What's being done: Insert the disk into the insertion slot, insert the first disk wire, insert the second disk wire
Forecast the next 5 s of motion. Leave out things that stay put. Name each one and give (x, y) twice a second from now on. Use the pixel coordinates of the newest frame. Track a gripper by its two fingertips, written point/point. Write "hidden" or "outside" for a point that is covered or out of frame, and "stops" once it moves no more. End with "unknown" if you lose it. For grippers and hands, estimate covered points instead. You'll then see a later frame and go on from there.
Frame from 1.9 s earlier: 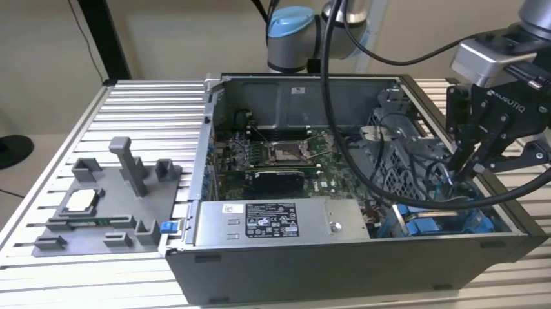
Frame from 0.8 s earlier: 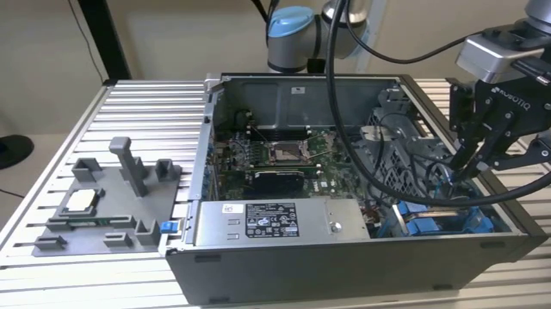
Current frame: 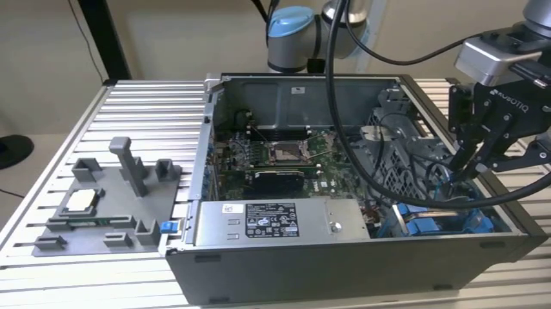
gripper: (460, 172)/(460, 172) (461, 173)/(461, 173) (462, 173)/(462, 173) (443, 144)/(495, 193) (443, 145)/(495, 193) (445, 146)/(498, 195) (448, 144)/(503, 194) (445, 148)/(500, 199) (442, 149)/(497, 199) stops

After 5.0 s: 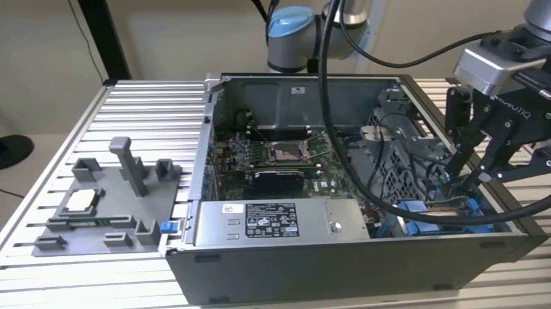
gripper: (440, 148)/(494, 198) (439, 149)/(493, 199) (446, 160)/(480, 191) (458, 178)/(458, 178) (458, 178)/(458, 178) (458, 178)/(458, 178) (460, 179)/(460, 179) (462, 179)/(462, 179) (466, 180)/(466, 180) stops

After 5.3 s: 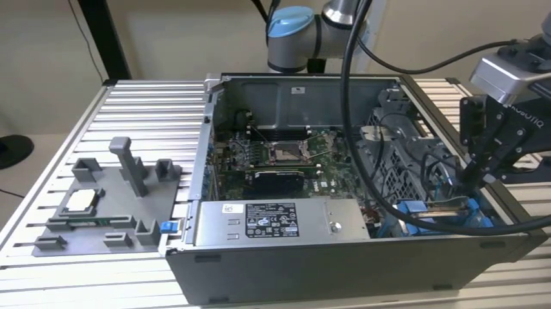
gripper: (469, 182)/(469, 182) (467, 183)/(467, 183) (465, 184)/(465, 184) (464, 185)/(464, 185) (464, 185)/(464, 185) (464, 185)/(464, 185) (463, 186)/(463, 186) (460, 188)/(460, 188) (456, 190)/(456, 190) stops

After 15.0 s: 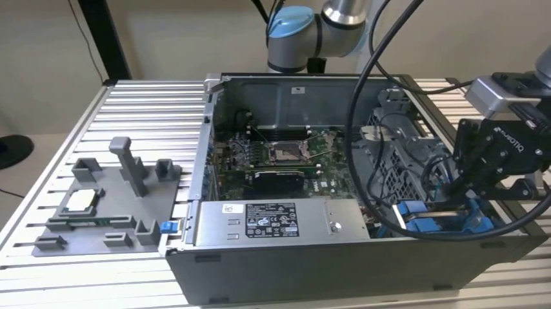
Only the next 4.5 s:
gripper: (454, 197)/(454, 197) (452, 199)/(452, 199) (451, 201)/(451, 201) (447, 191)/(459, 210) (440, 173)/(475, 223) (440, 173)/(475, 223) (441, 172)/(476, 222) (443, 169)/(478, 220) (445, 165)/(482, 216) (448, 161)/(486, 212)

